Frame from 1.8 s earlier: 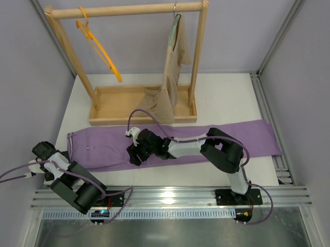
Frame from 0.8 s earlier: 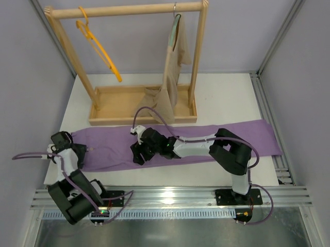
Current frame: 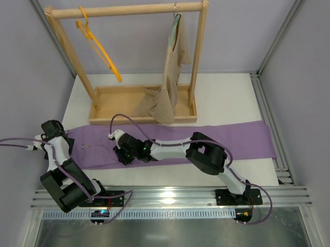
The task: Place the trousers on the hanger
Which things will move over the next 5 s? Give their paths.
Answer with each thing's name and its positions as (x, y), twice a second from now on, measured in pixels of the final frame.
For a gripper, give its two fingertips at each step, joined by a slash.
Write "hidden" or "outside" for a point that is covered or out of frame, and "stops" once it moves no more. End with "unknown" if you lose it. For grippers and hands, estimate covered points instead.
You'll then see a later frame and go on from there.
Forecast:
robot's left gripper: (68, 160)/(70, 149) (68, 167)/(70, 157) (65, 146)/(70, 133) (83, 140)/(91, 129) (100, 149)/(108, 138) (95, 153)/(100, 142) (88, 153)/(95, 142) (87, 154)/(94, 143) (91, 149)/(99, 139) (84, 133)/(92, 122) (87, 135)/(95, 123)
robot's right gripper: (120, 162)/(122, 159) (122, 163)/(124, 161) (141, 164)/(148, 160) (157, 152)/(165, 152) (233, 132)/(240, 144) (256, 141)/(260, 154) (251, 149)/(257, 164) (256, 145)/(259, 155) (263, 149)/(263, 149) (246, 133)/(246, 133) (190, 152)/(192, 152)

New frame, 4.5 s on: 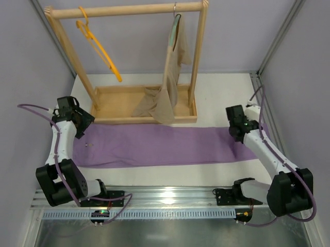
robot's left gripper: (84, 133)/(92, 122) (87, 135)/(95, 124) (88, 134)/(96, 123) (89, 136)/(97, 125) (88, 137)/(96, 125) (89, 139)/(97, 127) (90, 139)/(98, 128) (93, 139)/(101, 128) (112, 138)/(120, 130) (154, 154)/(164, 152) (168, 156)/(176, 153)
robot's right gripper: (242, 133)/(242, 133) (187, 153)/(190, 153) (184, 153)/(190, 151) (182, 148)/(189, 145) (182, 147)/(186, 144) (181, 146)/(181, 146) (175, 154)/(175, 154) (169, 159)/(173, 155) (190, 144)/(196, 145) (212, 133)/(217, 135) (210, 133)/(215, 135)

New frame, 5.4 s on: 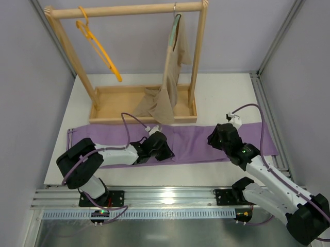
purple trousers: (170, 145) (170, 145) (170, 145) (170, 145) (170, 145) (170, 145) (170, 145) (167, 145) (152, 146) (148, 146) (148, 146)
robot's left gripper: (174, 155)/(174, 155) (174, 152)/(174, 152) (164, 157)/(167, 156) (151, 154)/(166, 149) (145, 150)/(161, 146) (147, 151)/(164, 146) (148, 150)/(165, 145) (141, 144)/(158, 139) (135, 146)/(151, 139) (134, 147)/(150, 141) (130, 148)/(145, 141)
robot's right gripper: (209, 137)/(214, 139) (195, 139)/(202, 141) (209, 137)/(214, 140) (248, 138)/(255, 149) (270, 148)/(274, 160) (271, 148)/(275, 160) (272, 151)/(273, 154) (273, 140)/(273, 140) (204, 143)/(204, 143) (189, 151)/(197, 150) (185, 147)/(194, 146)

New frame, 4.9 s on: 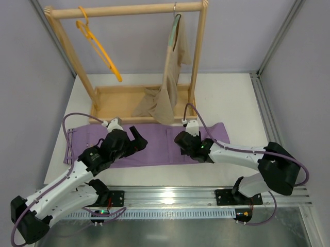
robot's left gripper: (131, 148)/(146, 141) (127, 148)/(142, 141) (126, 151)/(142, 144) (128, 151)/(143, 144) (130, 155)/(145, 149) (132, 155)/(146, 149) (132, 155)/(146, 148) (126, 152)/(141, 146) stops
robot's right gripper: (184, 147)/(194, 145) (186, 147)/(191, 146) (187, 141)/(187, 141) (178, 143)/(178, 143) (170, 147)/(170, 147) (165, 150)/(168, 149) (169, 148)/(173, 147) (160, 149)/(169, 146) (169, 150)/(176, 148) (169, 150)/(175, 148) (170, 150)/(170, 150)

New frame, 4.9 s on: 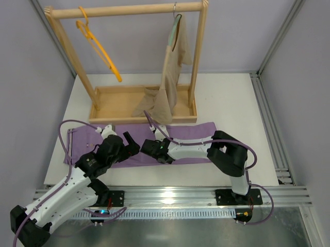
purple trousers: (143, 145) (143, 146) (143, 146) (143, 147) (143, 147) (143, 147) (142, 147) (138, 146) (132, 146) (127, 146) (122, 146)
robot's left gripper: (123, 153)/(139, 146) (117, 146)/(132, 138) (139, 148)/(151, 143) (148, 149)/(158, 144) (154, 148)/(162, 142) (163, 146)/(163, 146) (158, 144)/(158, 144) (138, 142)/(138, 142) (114, 140)/(114, 140) (91, 140)/(91, 140) (74, 141)/(74, 141)
robot's right gripper: (170, 150)/(170, 150) (170, 149)/(170, 149) (160, 148)/(160, 148) (161, 150)/(161, 150) (159, 150)/(159, 150) (159, 152)/(160, 151) (154, 154)/(166, 151) (170, 151)/(185, 149) (187, 146)/(201, 148) (180, 149)/(192, 149) (170, 141)/(180, 141)

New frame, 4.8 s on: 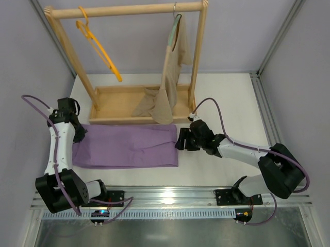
purple trousers: (123, 146) (121, 147) (119, 147) (128, 146) (148, 148) (146, 147) (142, 146) (139, 147) (134, 147) (132, 147) (137, 148)
robot's left gripper: (80, 141)/(80, 141) (72, 143)/(72, 142) (71, 142)/(71, 142) (86, 143)/(86, 143) (111, 144)/(111, 144) (109, 138)/(109, 138) (99, 138)/(99, 138) (97, 141)/(97, 141) (87, 139)/(87, 139) (80, 156)/(88, 150) (76, 150)/(88, 141)
robot's right gripper: (176, 146)/(185, 146) (166, 145)/(176, 145) (161, 143)/(168, 143) (180, 141)/(180, 141) (198, 142)/(210, 146) (196, 150)/(206, 153) (193, 149)/(203, 153) (188, 152)/(193, 153) (193, 152)/(201, 154) (181, 155)/(191, 156) (189, 156)/(189, 156)

